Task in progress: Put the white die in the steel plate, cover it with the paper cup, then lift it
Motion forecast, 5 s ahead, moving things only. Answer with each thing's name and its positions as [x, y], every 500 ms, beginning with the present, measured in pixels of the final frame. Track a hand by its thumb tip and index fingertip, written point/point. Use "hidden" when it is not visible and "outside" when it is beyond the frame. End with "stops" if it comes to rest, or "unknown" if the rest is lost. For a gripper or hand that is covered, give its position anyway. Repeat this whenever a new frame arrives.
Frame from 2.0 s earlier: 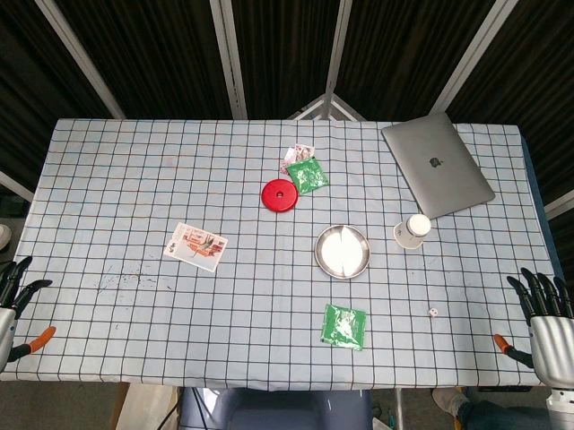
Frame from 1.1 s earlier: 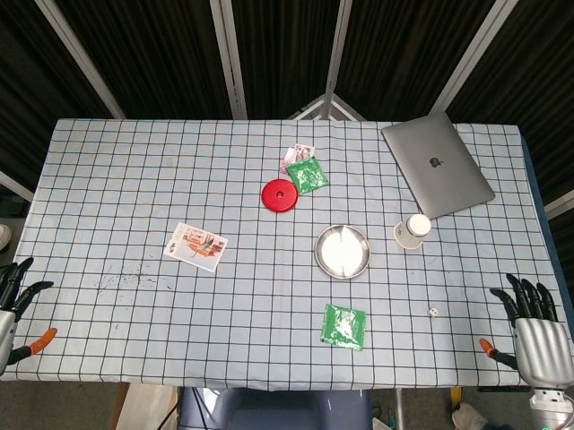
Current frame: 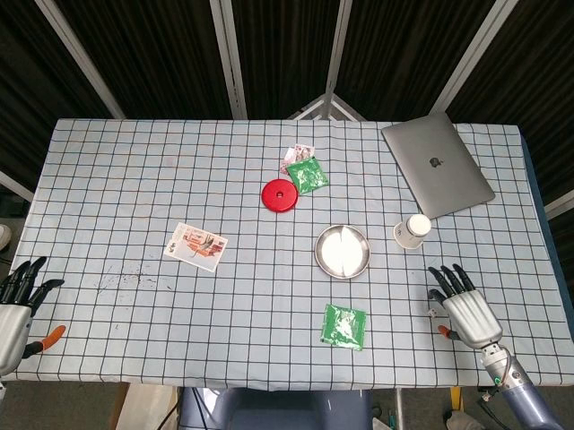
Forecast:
white die: [433, 312] [433, 312] [433, 312] [433, 311] [433, 309] [434, 309] [433, 308] [433, 307] [433, 307] [425, 302] [394, 285]
left robot hand: [64, 327]/[63, 281] [65, 327]/[65, 282] [68, 328]/[68, 284] [70, 327]/[69, 283] stops
right robot hand: [439, 327]/[429, 297] [435, 325]/[423, 297] [436, 321]/[426, 298] [431, 317]/[423, 298] [433, 314]/[426, 298] [437, 314]/[431, 299] [435, 314]/[429, 300] [435, 313]/[430, 300] [434, 312]/[430, 300] [427, 307]/[423, 295] [397, 290]/[393, 279]

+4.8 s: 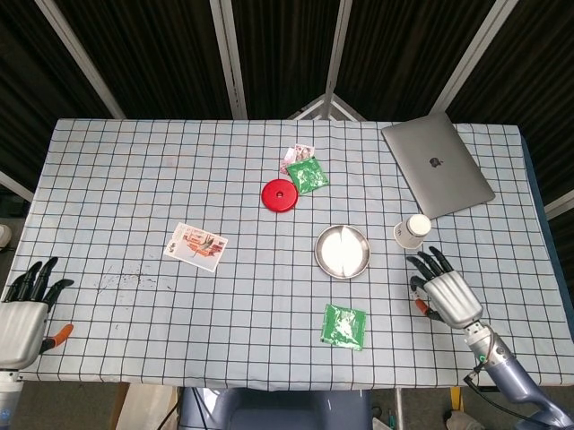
white die: [414, 296] [364, 270] [345, 256] [336, 250] stops
left robot hand: [72, 325]/[73, 281] [72, 322]/[73, 278] [74, 321]/[76, 276] [76, 320]/[78, 275] [76, 319]/[78, 275] [77, 316]/[79, 272] [76, 314]/[78, 270] [74, 312]/[76, 269] [75, 312]/[78, 269] stops
right robot hand: [417, 301]/[413, 289] [368, 274]/[362, 262] [348, 261]/[343, 248] [341, 256]/[334, 243] [347, 262]/[333, 233] [367, 257]/[353, 212] [398, 254]/[387, 210] [404, 247]/[396, 207] [413, 242]/[406, 207] [419, 240]/[414, 211] [416, 240]/[412, 211]

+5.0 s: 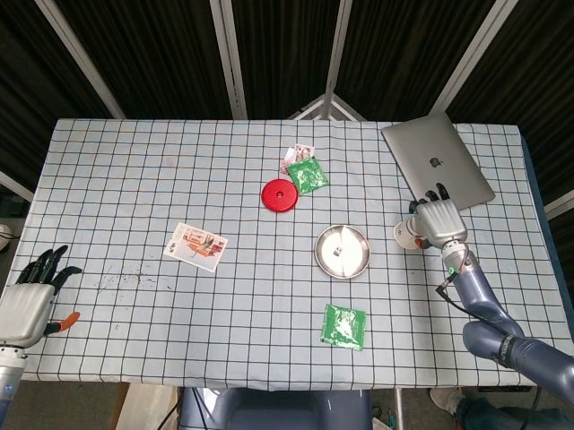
white paper cup: [412, 232] [413, 233] [404, 234] [374, 241] [350, 245] [344, 246] [341, 245] [339, 239] [342, 237] [344, 250] [335, 257]
right robot hand: [416, 240]/[412, 211] [419, 241]/[415, 215] [411, 242]/[406, 216] [382, 250]/[374, 223] [358, 255]/[348, 228] [351, 255]/[341, 228] [347, 253]/[336, 226] [344, 248]/[335, 222] [349, 247]/[339, 221] [350, 260]/[338, 233] [339, 266]/[326, 240]

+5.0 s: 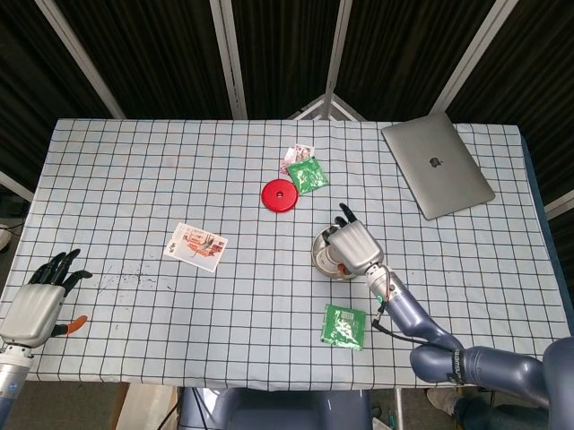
white paper cup: [335, 257] [326, 246] [329, 237] [340, 234] [351, 241] [334, 255] [326, 247] [347, 235] [348, 247] [344, 248] [355, 232]
steel plate: [338, 253] [333, 250] [334, 248] [336, 244] [343, 240] [341, 257] [336, 259] [333, 252] [337, 249] stops
right robot hand: [339, 266]/[326, 240] [332, 256]/[319, 231] [335, 246]/[325, 221] [346, 244]/[338, 219] [357, 250]/[346, 225] [340, 264]/[326, 240] [335, 256]/[321, 232] [354, 245]/[344, 220] [354, 258]/[342, 233] [350, 260]/[338, 235] [362, 245]/[352, 219]

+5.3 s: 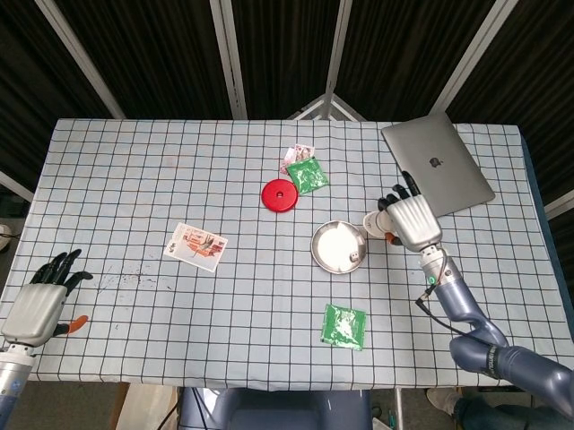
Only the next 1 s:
white paper cup: [381, 223] [393, 235] [401, 230]
right robot hand: [387, 235]/[380, 209] [398, 245]/[392, 219] [408, 248]/[395, 204]

